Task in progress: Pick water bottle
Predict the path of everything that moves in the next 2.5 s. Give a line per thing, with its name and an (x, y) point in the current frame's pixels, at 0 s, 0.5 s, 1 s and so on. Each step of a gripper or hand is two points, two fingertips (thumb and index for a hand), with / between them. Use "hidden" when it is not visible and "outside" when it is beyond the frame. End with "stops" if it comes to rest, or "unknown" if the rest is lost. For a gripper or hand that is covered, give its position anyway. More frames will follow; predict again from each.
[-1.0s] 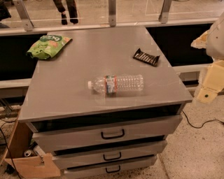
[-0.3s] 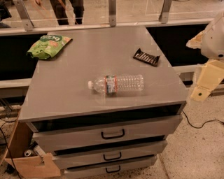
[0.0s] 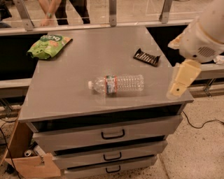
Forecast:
clear plastic water bottle: (117, 84) (117, 84) (117, 84) (116, 83) (113, 79) (112, 63)
robot gripper: (173, 97)/(174, 78) (146, 94)/(147, 76) (128, 96)/(130, 80) (120, 96)/(123, 81) (113, 89)/(115, 76) (112, 73)/(114, 60)
human hand on the left: (47, 24)/(44, 26) (58, 17)/(57, 20) outside outside outside outside
human hand on the right: (41, 24)/(43, 26) (59, 18)/(61, 20) outside outside outside outside

